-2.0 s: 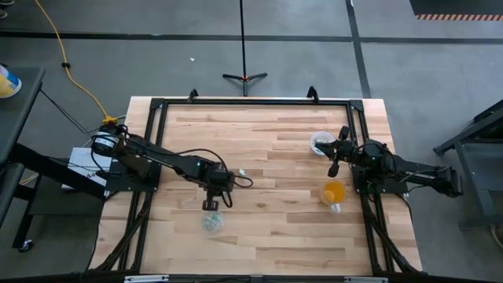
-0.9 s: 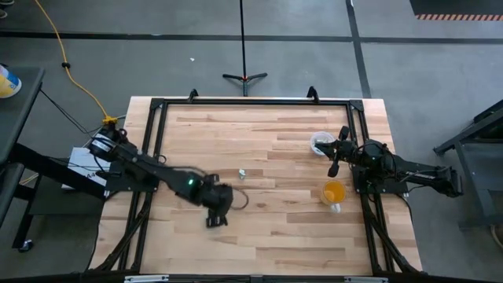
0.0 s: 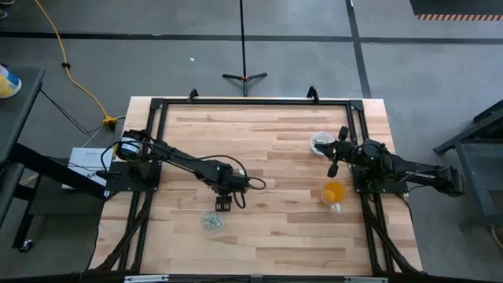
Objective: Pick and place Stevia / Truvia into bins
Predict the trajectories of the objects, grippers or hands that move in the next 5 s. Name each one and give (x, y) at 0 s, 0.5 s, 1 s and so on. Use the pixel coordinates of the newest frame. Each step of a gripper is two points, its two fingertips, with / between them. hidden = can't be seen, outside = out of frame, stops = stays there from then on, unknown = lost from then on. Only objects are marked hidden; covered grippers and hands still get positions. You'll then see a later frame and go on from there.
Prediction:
small green and white sweetener packet: (242, 174) hidden (242, 174) (242, 174) hidden hidden hidden hidden hidden hidden (212, 220)
robot's left gripper: (228, 185)/(228, 199) (228, 190)/(228, 193) (222, 206)/(222, 208) (219, 210)/(219, 218) (241, 169)/(242, 183) (243, 169)/(243, 180) (242, 172)/(242, 181) (239, 187)/(239, 188) (221, 212)/(220, 214) (218, 205)/(218, 213) (229, 163)/(231, 172)

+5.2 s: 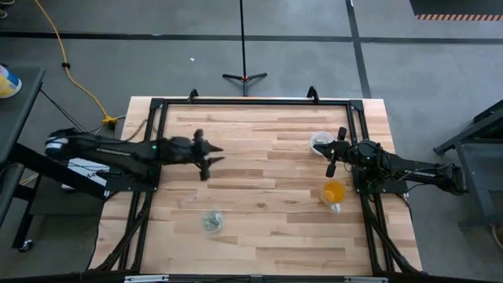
robot's left gripper: (224, 150)/(225, 159) (206, 152)/(206, 156) (200, 154)/(200, 156) stops

